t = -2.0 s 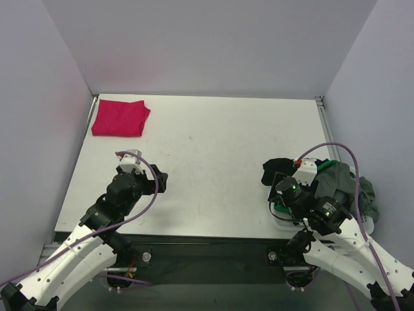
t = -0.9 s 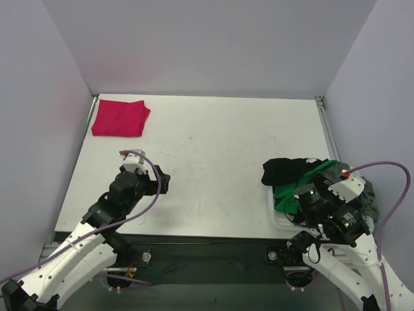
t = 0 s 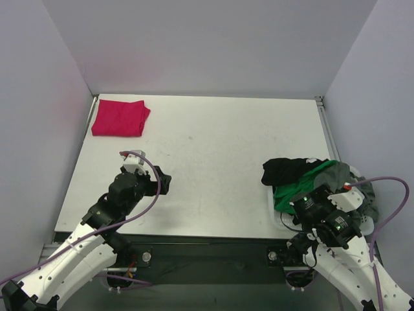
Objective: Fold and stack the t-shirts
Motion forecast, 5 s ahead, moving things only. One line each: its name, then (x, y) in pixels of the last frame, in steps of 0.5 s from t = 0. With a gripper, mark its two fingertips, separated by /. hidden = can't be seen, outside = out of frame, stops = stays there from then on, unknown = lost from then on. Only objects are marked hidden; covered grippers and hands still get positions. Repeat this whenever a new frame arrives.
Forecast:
dark grey t-shirt: (346, 193) (346, 193) (335, 186) (292, 174) (230, 170) (172, 165) (188, 177) stops
left gripper: (157, 168)/(169, 178) (157, 168)/(170, 178) (157, 168)/(170, 178) (157, 168)/(170, 178) (157, 168)/(170, 178) (155, 168)/(168, 178) (154, 167)/(166, 179) (145, 163)/(154, 177) (139, 166)/(147, 178) (142, 170)/(147, 177) (144, 171)/(147, 175)
right gripper: (325, 186)/(314, 196) (322, 189)/(320, 192) (318, 161)/(316, 165) (244, 120)/(243, 124) (187, 95)/(186, 99) (193, 96)/(192, 100) (227, 125)/(226, 149) (230, 142)/(228, 167) (238, 146)/(235, 170) (243, 145)/(238, 170) (243, 146)/(238, 171)

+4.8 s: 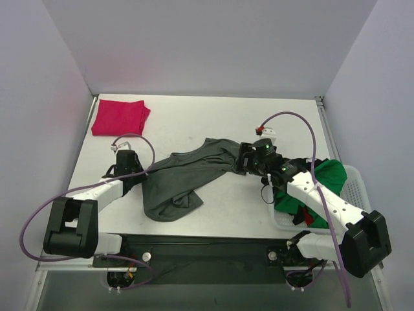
dark grey t-shirt: (189, 178) (189, 178) (187, 178) (182, 178) (180, 178) (180, 178) (179, 176) (177, 172) (183, 165) (193, 160) (194, 146)
left gripper: (144, 171)/(147, 176) (144, 172)/(146, 175) (140, 170)/(142, 172) (133, 170)/(134, 172) (130, 170)/(132, 173) (129, 170)/(131, 173) (126, 166)/(128, 168) (117, 152)/(119, 155) (100, 134)/(102, 136) (96, 117)/(98, 119) (102, 107)/(104, 110)
right gripper: (243, 145)/(238, 170) (243, 148)/(239, 171) (242, 148)/(240, 171) (241, 148)/(240, 167) (240, 153)/(239, 168) (239, 158)/(239, 166) (244, 155)/(244, 159) (259, 151)/(259, 155) (281, 142)/(281, 145) (291, 124)/(292, 127) (277, 106)/(278, 109)

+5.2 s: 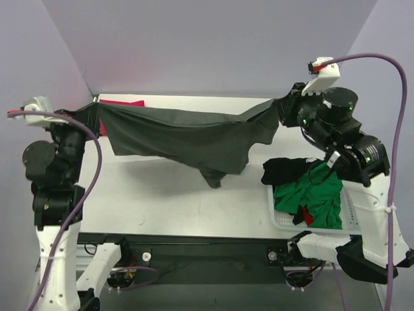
dark grey t-shirt: (193, 136) (189, 150) (192, 171) (198, 181) (201, 182) (201, 182) (201, 182) (200, 180) (199, 174) stops
left gripper: (96, 103)/(98, 106) (57, 121)/(60, 122) (92, 117)/(94, 119) (113, 111)/(123, 125) (120, 129)/(134, 148) (137, 146)/(150, 168) (147, 153)/(157, 174) (143, 146)/(154, 166) (143, 138)/(155, 157) (146, 130)/(157, 152) (147, 153)/(157, 175)
right gripper: (276, 100)/(276, 104) (315, 109)/(317, 112) (272, 86)/(273, 89) (241, 76)/(240, 92) (225, 104)/(225, 128) (219, 141)/(218, 166) (214, 147)/(213, 170) (208, 148)/(207, 171) (209, 137)/(206, 160) (208, 131)/(206, 155) (212, 151)/(211, 175)

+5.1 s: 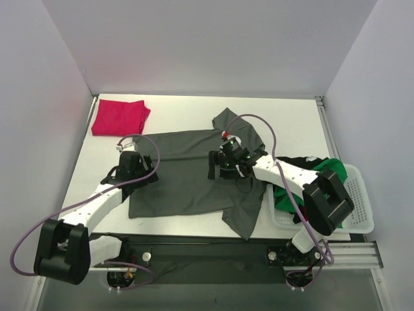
dark grey t-shirt: (199, 172) (199, 172) (199, 169) (201, 162) (201, 158) stops
left gripper: (148, 157)/(157, 179) (147, 158)/(157, 179) (142, 151)/(154, 171) (143, 140)/(154, 160) (142, 136)/(153, 157) (143, 147)/(151, 169) (140, 166)/(140, 186) (135, 171)/(137, 189) (136, 175)/(137, 190) (136, 185)/(138, 188) (134, 186)/(135, 188)
right gripper: (212, 154)/(212, 178) (217, 158)/(216, 182) (215, 156)/(215, 179) (215, 143)/(214, 167) (214, 137)/(213, 161) (215, 132)/(213, 156) (218, 139)/(217, 163) (219, 140)/(218, 165) (219, 140)/(217, 165) (218, 143)/(217, 168) (212, 177)/(216, 200)

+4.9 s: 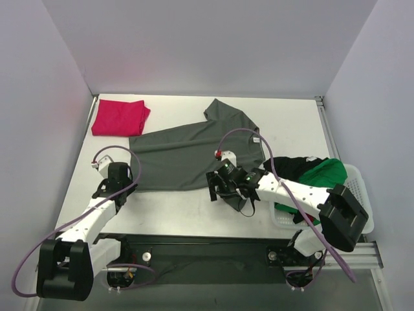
dark grey t-shirt: (201, 157) (201, 157) (201, 157) (200, 159) (200, 162) (199, 166) (199, 168) (198, 169) (198, 169) (197, 166) (197, 162)
left gripper: (134, 185)/(135, 188) (133, 190)/(134, 192) (133, 190)/(134, 192) (130, 190)/(131, 193) (129, 192)/(130, 194) (130, 194)/(131, 197) (130, 196)/(132, 198) (130, 196)/(131, 198) (136, 197)/(137, 200) (133, 189)/(134, 191) (128, 180)/(129, 183)
right gripper: (210, 175)/(214, 200) (220, 188)/(230, 206) (223, 193)/(229, 203) (226, 199)/(227, 202) (226, 205)/(228, 208) (227, 211)/(229, 214) (229, 214)/(230, 217) (230, 214)/(232, 217) (227, 201)/(228, 205) (227, 178)/(228, 181) (232, 155)/(235, 156)

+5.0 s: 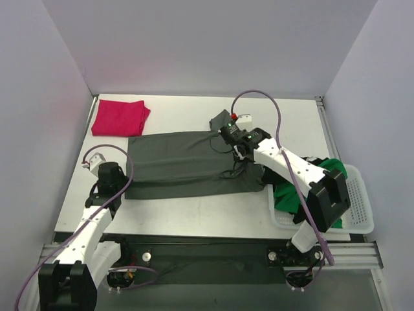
left gripper: (127, 179)/(129, 182) (129, 178)/(130, 181) (129, 171)/(131, 176) (125, 151)/(142, 168) (138, 162)/(154, 177) (128, 164)/(146, 175) (121, 170)/(140, 182) (119, 169)/(139, 181) (117, 169)/(137, 181) (141, 165)/(157, 182) (147, 163)/(162, 180)
right gripper: (233, 154)/(235, 155) (232, 149)/(235, 150) (228, 148)/(235, 149) (229, 161)/(247, 160) (236, 176)/(254, 177) (241, 180)/(258, 181) (247, 181)/(259, 182) (248, 180)/(260, 182) (247, 176)/(259, 179) (240, 182)/(258, 185) (244, 186)/(260, 187)

